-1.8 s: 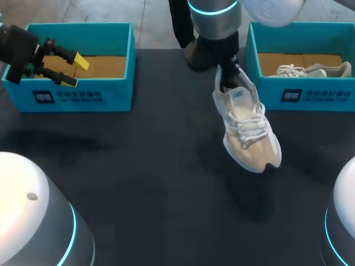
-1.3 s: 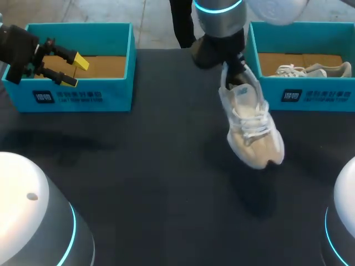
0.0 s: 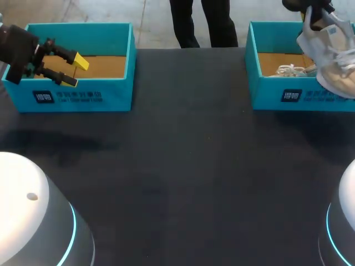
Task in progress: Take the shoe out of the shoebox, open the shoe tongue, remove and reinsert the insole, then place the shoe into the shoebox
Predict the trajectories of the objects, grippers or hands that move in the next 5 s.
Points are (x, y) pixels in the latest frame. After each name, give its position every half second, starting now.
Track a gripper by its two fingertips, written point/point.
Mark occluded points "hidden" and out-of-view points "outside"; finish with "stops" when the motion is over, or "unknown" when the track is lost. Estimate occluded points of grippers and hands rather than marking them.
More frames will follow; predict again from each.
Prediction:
beige and white sneaker: (336, 58) (338, 49) (348, 42) (354, 32) (354, 31) (351, 34) (331, 33) (321, 29) (311, 24) (311, 24) (312, 34)
robot's right gripper: (311, 25)/(307, 21) (314, 18)/(311, 15) (325, 13)/(321, 10) (339, 7)/(336, 4) (338, 6)/(335, 3) (343, 8)/(340, 5) (346, 13)/(347, 10) (351, 18)/(354, 15) (354, 18)/outside outside outside

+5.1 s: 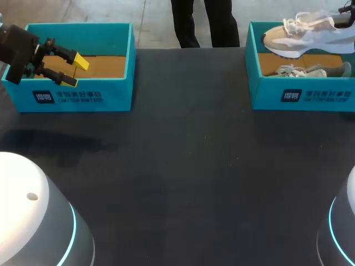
robot's right gripper: outside (354, 38)/outside (353, 40)/outside (354, 39)/outside outside outside outside (353, 31)/outside (351, 31)/outside (349, 31)/(354, 29) (347, 32)/(352, 31)

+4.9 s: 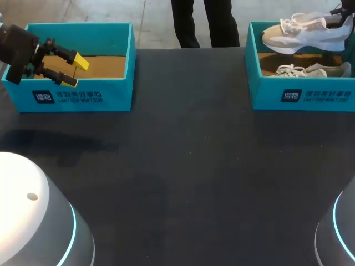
beige and white sneaker: (307, 34) (305, 39) (303, 42) (302, 45) (301, 48) (299, 51) (298, 53) stops
robot's right gripper: (348, 32)/(353, 31) (345, 35)/(349, 34) (342, 39)/(347, 38) (342, 43)/(347, 42) (339, 47)/(344, 46) (337, 50)/(342, 49) (334, 54)/(339, 53) (332, 57)/(337, 56) (333, 58)/(337, 57) (326, 57)/(347, 54) (325, 52)/(349, 49)

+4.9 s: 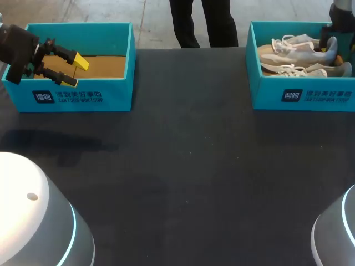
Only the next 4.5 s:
robot's left gripper: (87, 67)/(77, 83) (87, 67)/(77, 83) (87, 67)/(77, 83) (87, 67)/(77, 83) (87, 67)/(77, 83) (87, 67)/(77, 83) (87, 67)/(77, 83) (86, 59)/(75, 77) (84, 39)/(65, 64) (69, 39)/(49, 68)
robot's right gripper: (325, 53)/(349, 49) (322, 46)/(347, 43) (323, 35)/(349, 31) (324, 25)/(352, 24) (323, 30)/(353, 30) (325, 47)/outside (324, 58)/outside stops

